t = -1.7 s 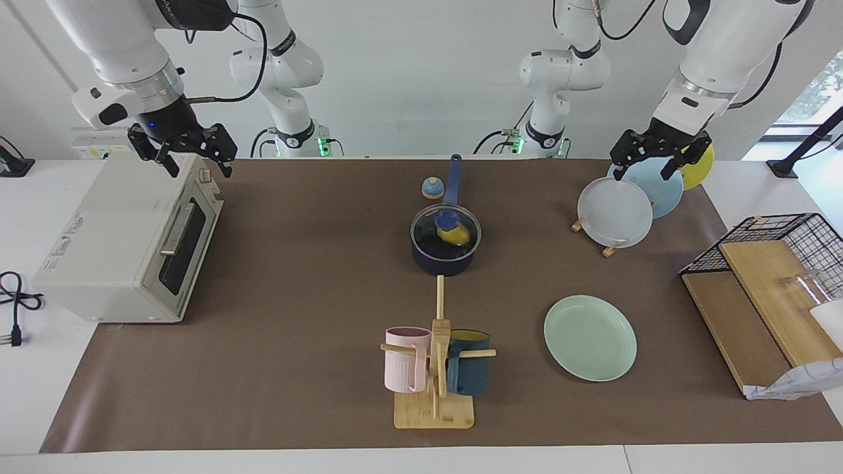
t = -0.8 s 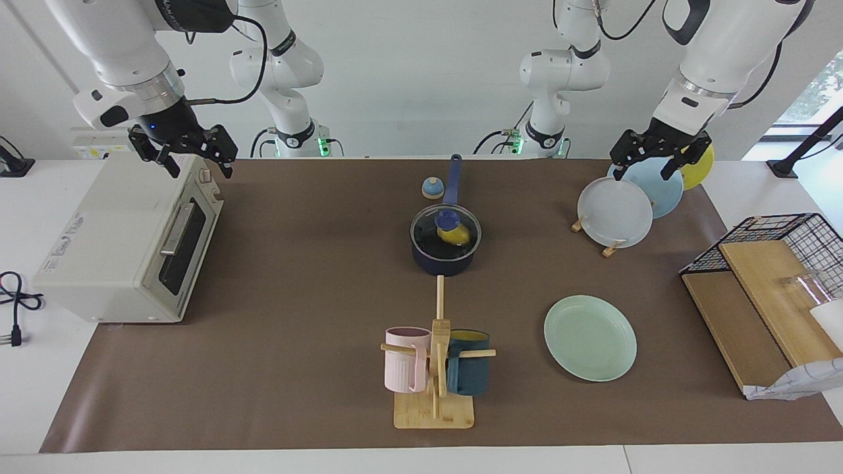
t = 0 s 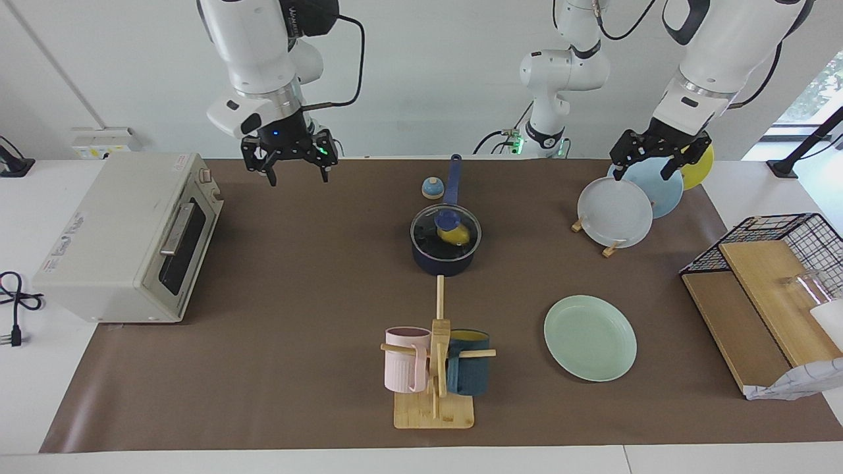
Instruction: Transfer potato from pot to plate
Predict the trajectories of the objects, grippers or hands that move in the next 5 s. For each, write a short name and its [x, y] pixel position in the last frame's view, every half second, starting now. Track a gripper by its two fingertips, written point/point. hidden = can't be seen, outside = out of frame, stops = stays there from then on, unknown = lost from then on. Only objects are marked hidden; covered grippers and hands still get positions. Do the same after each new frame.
robot's right gripper: [303, 184]/[349, 181] [394, 193]/[437, 193] [420, 189]/[462, 188] [426, 204]/[466, 203] [429, 214]/[467, 212] [432, 221]/[468, 219] [432, 226]/[468, 223] [433, 226]/[468, 223] [432, 227]/[466, 224] stops

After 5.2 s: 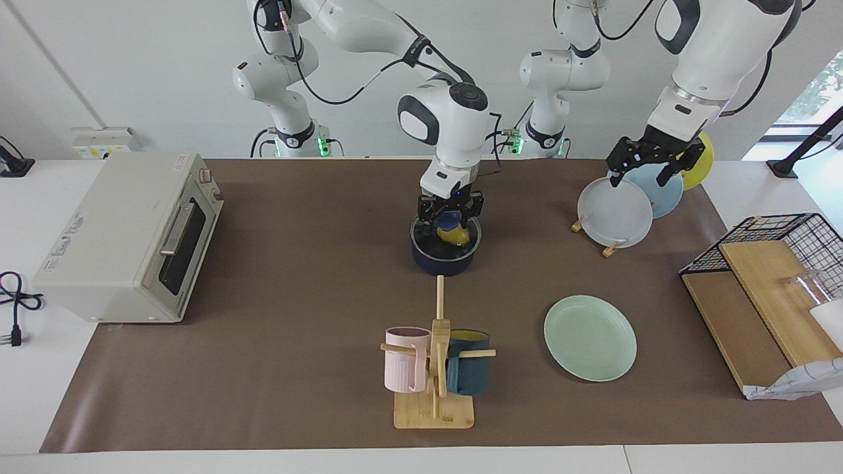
glass lid with blue knob: [445, 230] [445, 230] [445, 230] [445, 230] [441, 230] [408, 244] [312, 282] [269, 298] [262, 300] stops
robot's left gripper: [617, 183]/[660, 182] [617, 183]/[660, 182] [617, 184]/[660, 182] [616, 184]/[659, 183] [616, 184]/[659, 183] [609, 184]/[651, 182] [560, 186]/[600, 180] [486, 199]/[521, 190] [442, 231]/[474, 219] [436, 241]/[465, 227] [433, 237]/[460, 223]
robot's right gripper: [431, 230]/[462, 227] [432, 230]/[462, 228] [434, 232]/[460, 229] [435, 232]/[460, 230] [435, 230]/[460, 227] [404, 238]/[430, 233] [292, 285]/[320, 277] [250, 303]/[277, 293] [247, 303]/[273, 294] [242, 304]/[273, 293] [242, 291]/[283, 278]

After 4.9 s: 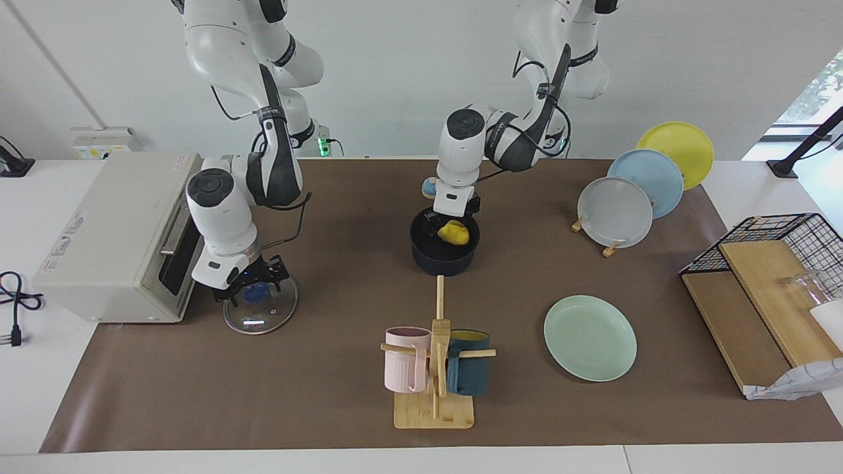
yellow potato: [453, 233] [453, 233] [453, 234] [451, 236] [450, 237] [449, 238] [450, 237] [455, 228] [488, 230] [557, 274] [605, 334]
robot's left gripper: [433, 238]/[461, 223] [433, 238]/[460, 222] [432, 241]/[458, 225] [433, 244]/[458, 228] [435, 243]/[456, 230] [437, 243]/[454, 232] [438, 241]/[455, 231] [448, 228]/[467, 218] [499, 232]/[521, 223] [576, 273]/[600, 267] [597, 340]/[622, 336]
robot's right gripper: [238, 301]/[278, 287] [235, 238]/[281, 230] [220, 206]/[267, 199] [203, 204]/[251, 199] [202, 201]/[250, 198] [198, 193]/[246, 190] [177, 186]/[224, 186] stops

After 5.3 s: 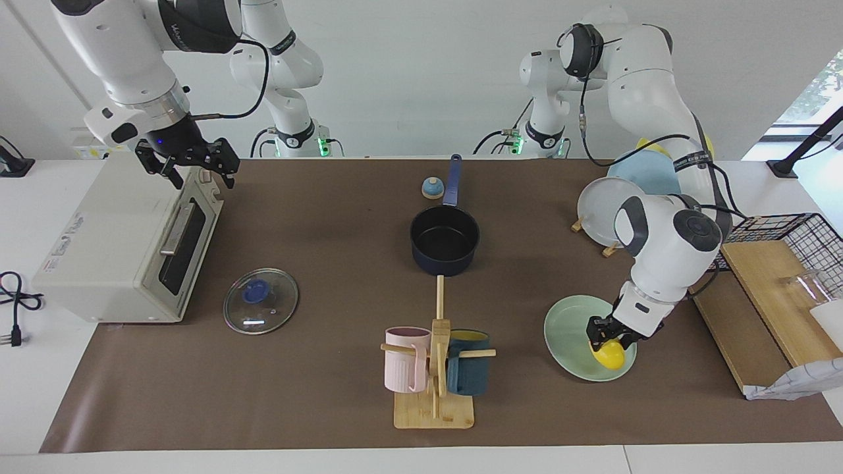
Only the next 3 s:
yellow potato: [607, 353] [597, 350] [587, 348] [580, 350] [569, 349] stops
robot's left gripper: [598, 347]/[623, 345] [587, 344]/[618, 344] [595, 338]/[635, 337] [639, 274]/[683, 272] [649, 190]/[694, 188] [632, 176]/[675, 174] [635, 173]/[678, 172]

